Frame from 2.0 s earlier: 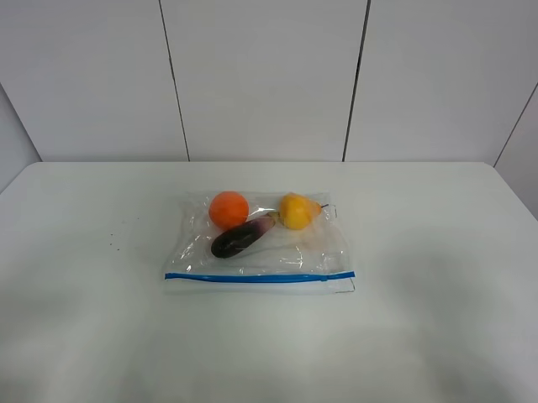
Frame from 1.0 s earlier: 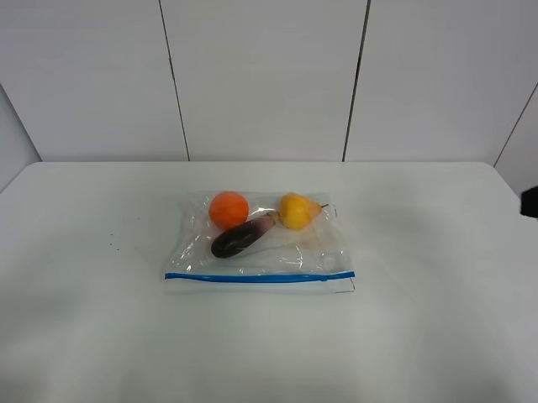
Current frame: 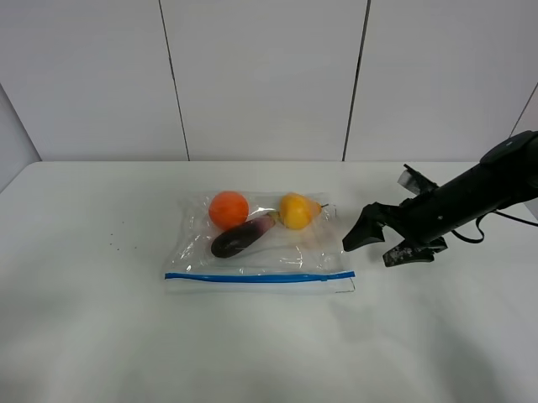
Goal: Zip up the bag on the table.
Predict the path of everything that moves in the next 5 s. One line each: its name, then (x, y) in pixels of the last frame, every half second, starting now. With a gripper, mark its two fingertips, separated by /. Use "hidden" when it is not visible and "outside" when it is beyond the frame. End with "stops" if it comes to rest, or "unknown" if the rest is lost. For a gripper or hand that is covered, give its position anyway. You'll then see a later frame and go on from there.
clear bag with blue zipper: (259, 240) (259, 240) (259, 240) (258, 239) (255, 235) (247, 220) (248, 206) stops
orange: (229, 210) (229, 210) (229, 210) (229, 210) (229, 208) (229, 200) (236, 194) stops
purple eggplant: (241, 237) (241, 237) (241, 236) (241, 236) (238, 234) (235, 223) (237, 210) stops
right gripper: (345, 249)/(385, 264) (324, 258)/(354, 274) (327, 260)/(345, 272) (329, 263)/(337, 270) (324, 258)/(327, 264) (314, 236)/(316, 243) (314, 214)/(315, 221) stops

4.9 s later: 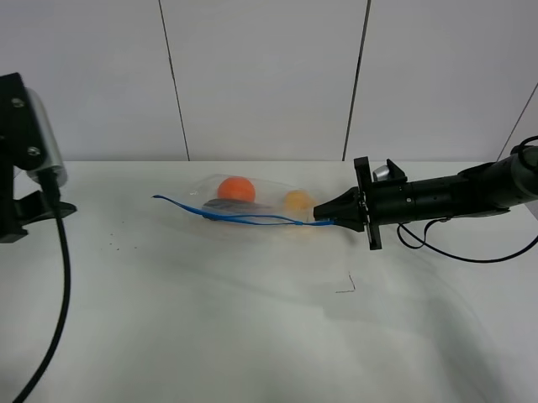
left gripper: (55, 153)/(77, 208) (199, 175)/(208, 227) (288, 195)/(294, 246) (294, 204)/(297, 233) (296, 210)/(298, 222) (297, 213)/(298, 217) (291, 210)/(291, 214) (268, 207)/(269, 211) (219, 203)/(220, 207) (185, 200)/(185, 203) (177, 198)/(177, 201)

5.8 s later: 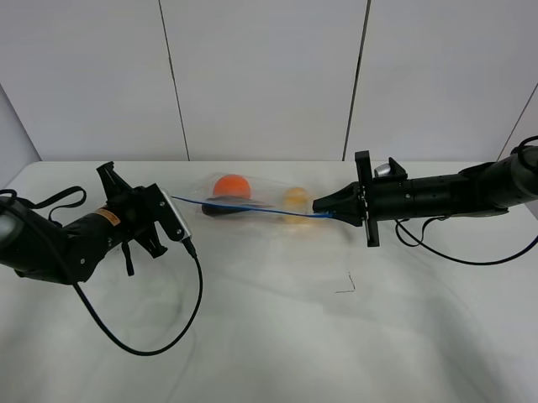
left gripper: (163, 195)/(164, 198) (142, 189)/(152, 205) (124, 189)/(141, 211) (113, 198)/(138, 214) (112, 205)/(140, 217) (94, 222)/(135, 222) (63, 228)/(115, 228) outside outside outside outside

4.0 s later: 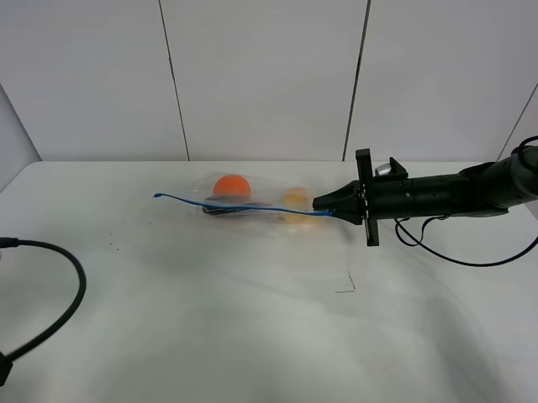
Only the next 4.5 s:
clear bag with blue zipper: (247, 201) (247, 201) (247, 205) (249, 227) (252, 238) stops
purple eggplant: (235, 207) (235, 207) (236, 210) (237, 222) (237, 228) stops
yellow pear: (298, 206) (298, 206) (299, 207) (299, 214) stops
right gripper: (313, 204)/(314, 211) (313, 204)/(314, 211) (311, 198)/(316, 217) (314, 208)/(335, 241) (352, 214)/(391, 237) (405, 212)/(459, 214) (436, 235)/(500, 234) outside outside outside

